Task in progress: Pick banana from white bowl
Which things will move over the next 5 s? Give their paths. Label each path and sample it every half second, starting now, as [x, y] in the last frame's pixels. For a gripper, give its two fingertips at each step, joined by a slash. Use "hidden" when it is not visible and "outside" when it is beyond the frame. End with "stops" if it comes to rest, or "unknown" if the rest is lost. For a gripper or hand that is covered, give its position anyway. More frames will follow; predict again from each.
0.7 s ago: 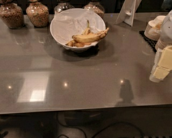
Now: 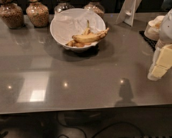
robot gripper with yellow fingers: [152, 78]/[150, 23] [134, 67]/[136, 20] [116, 56]/[122, 17] [105, 48]/[112, 9] [100, 46]/[107, 10] [93, 44]/[100, 12] [87, 40]/[92, 18] [86, 40]/[89, 23] [85, 40]/[87, 27] [87, 41]/[87, 31] [88, 44]/[89, 33]

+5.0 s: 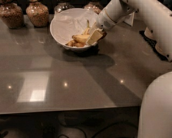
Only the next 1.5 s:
spotted yellow banana: [90, 38] [91, 35] [92, 32] [92, 31]
robot gripper with yellow fingers: [88, 44]/[89, 33] [90, 41]/[90, 31] [91, 38]/[92, 28] [92, 36]/[92, 27]

